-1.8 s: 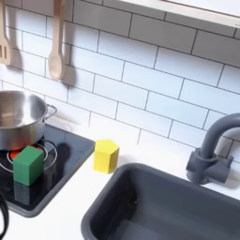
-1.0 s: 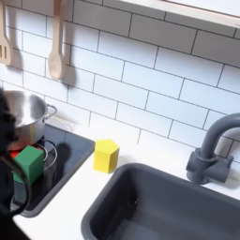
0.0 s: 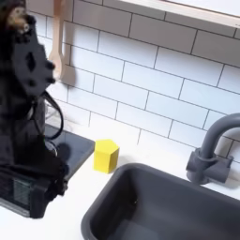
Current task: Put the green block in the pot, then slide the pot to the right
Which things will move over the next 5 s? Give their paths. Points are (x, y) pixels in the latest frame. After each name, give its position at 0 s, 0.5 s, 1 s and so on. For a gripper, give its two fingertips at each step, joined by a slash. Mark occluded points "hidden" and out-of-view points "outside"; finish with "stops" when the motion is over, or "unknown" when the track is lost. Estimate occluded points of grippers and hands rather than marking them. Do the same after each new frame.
black robot gripper: (0, 201)/(37, 217) (0, 175)/(38, 190) (0, 159)/(39, 174) (0, 143)/(39, 158) (3, 140)/(43, 155) (7, 143)/(46, 156) (7, 151)/(48, 163) (9, 157)/(49, 171) (11, 164)/(50, 178) (8, 167)/(47, 179) (4, 173)/(42, 186)

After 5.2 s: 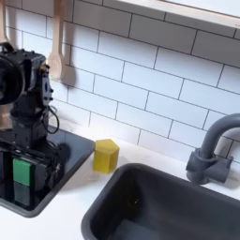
green block: (28, 165) (28, 166) (26, 165) (23, 152) (21, 124) (15, 98) (8, 90) (4, 89) (8, 103) (14, 117) (15, 121)
black robot gripper: (2, 175)/(39, 189) (8, 179)/(35, 189) (6, 179)/(32, 189) (5, 167)/(30, 175) (7, 139)/(30, 145) (3, 112)/(25, 117) (0, 102)/(18, 108) (0, 100)/(14, 106) (0, 105)/(15, 113) (0, 113)/(17, 122) (0, 125)/(17, 134)

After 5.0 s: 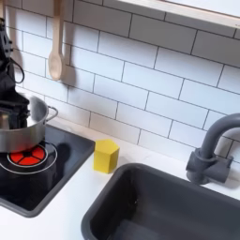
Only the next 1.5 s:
green block: (15, 121) (18, 129) (21, 135) (25, 140)
steel pot: (14, 122) (18, 130) (22, 137) (26, 142)
black robot gripper: (0, 125)/(17, 134) (0, 133)/(26, 143) (0, 139)/(32, 149) (1, 143)/(36, 153)

